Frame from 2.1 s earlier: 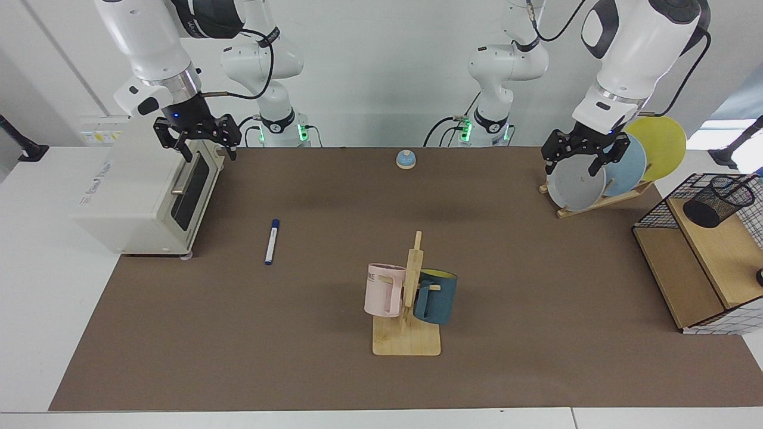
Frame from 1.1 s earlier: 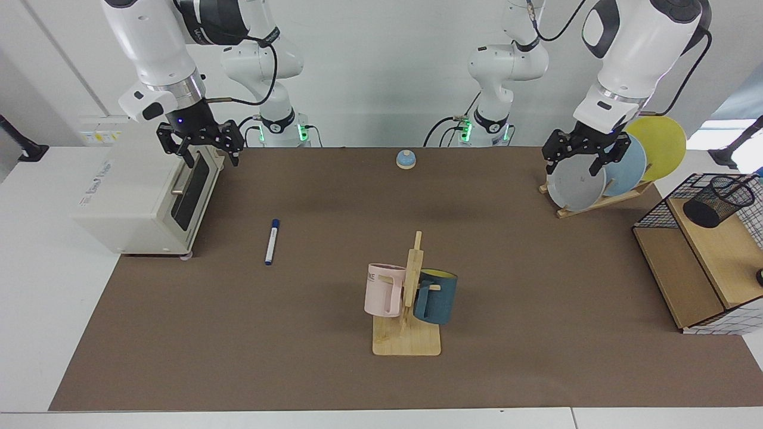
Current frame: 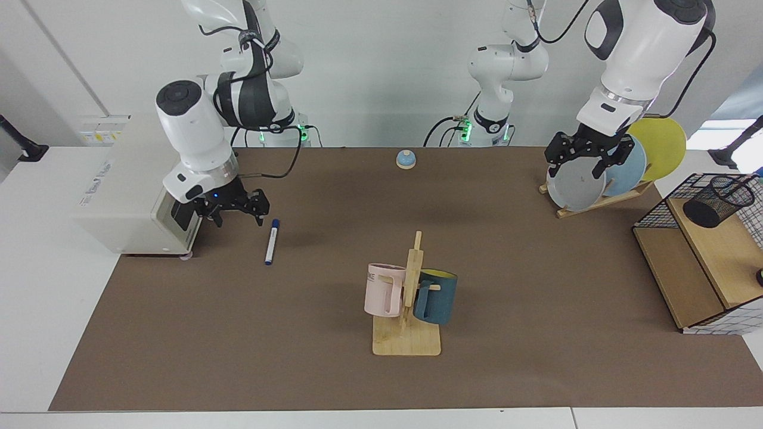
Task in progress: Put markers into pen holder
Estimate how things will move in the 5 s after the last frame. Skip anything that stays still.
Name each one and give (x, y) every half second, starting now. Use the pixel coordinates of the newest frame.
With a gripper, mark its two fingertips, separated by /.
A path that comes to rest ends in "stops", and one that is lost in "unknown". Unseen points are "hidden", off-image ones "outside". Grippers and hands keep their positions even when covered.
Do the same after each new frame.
white marker with blue cap: (272, 241) (272, 241) (272, 241) (278, 235) (311, 206) (332, 181) (400, 142) (419, 146) (429, 152) stops
left gripper: (219, 226)/(261, 225) (246, 251)/(282, 250) (256, 255)/(281, 256) (271, 251)/(280, 251) (300, 225)/(306, 221) (318, 204)/(323, 198) (376, 166)/(383, 159) (394, 168)/(400, 161) (404, 170)/(410, 163) stops
right gripper: (552, 176)/(596, 178) (550, 177)/(594, 181) (550, 174)/(595, 185) (551, 169)/(593, 191) (555, 169)/(590, 197) (553, 168)/(582, 199) (494, 159)/(513, 190) (466, 149)/(484, 176) (443, 139)/(461, 159) (429, 135)/(444, 154) (435, 143)/(440, 151)

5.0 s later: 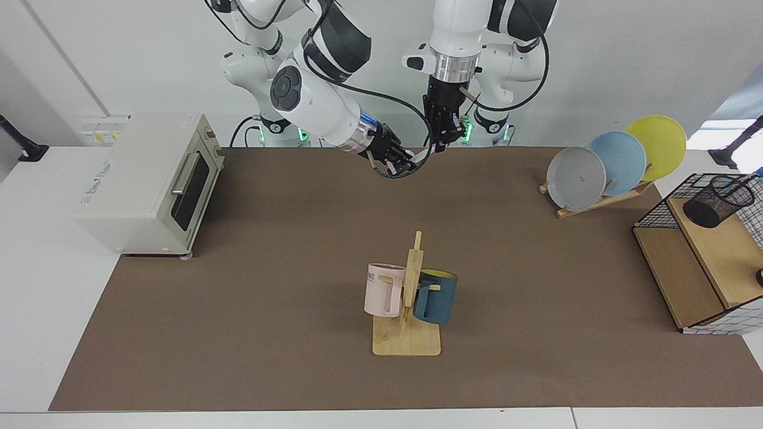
white marker with blue cap: (429, 153) (429, 153) (434, 150) (482, 171) (568, 181) (650, 167) (713, 159) (749, 166) (753, 175) (749, 184) (730, 200)
left gripper: (405, 170)/(411, 163) (405, 170)/(411, 163) (398, 175)/(410, 164) (363, 164)/(369, 156) (245, 174)/(284, 172) (200, 179)/(248, 178) (186, 176)/(232, 176) (176, 171)/(223, 171) stops
right gripper: (435, 143)/(440, 151) (435, 143)/(440, 150) (440, 142)/(445, 150) (490, 158)/(496, 164) (572, 167)/(580, 171) (650, 154)/(660, 156) (715, 145)/(725, 149) outside outside outside (745, 184)/(753, 193)

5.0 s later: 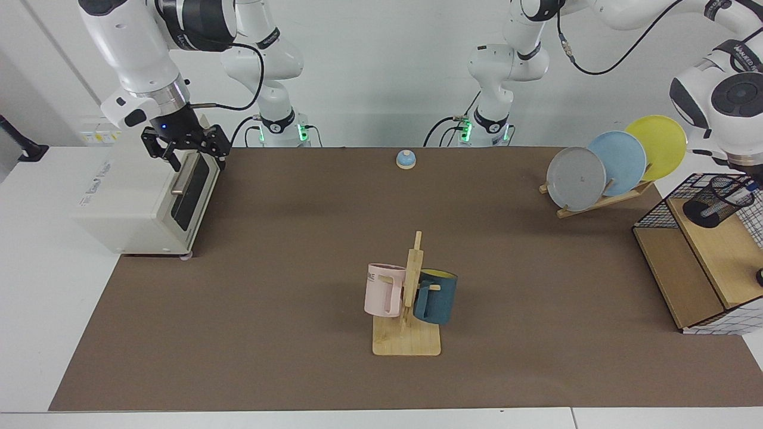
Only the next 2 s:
right gripper: (745, 184)/(753, 193) (725, 188)/(757, 203) (603, 204)/(644, 230) (568, 209)/(610, 229) (574, 173)/(619, 178)

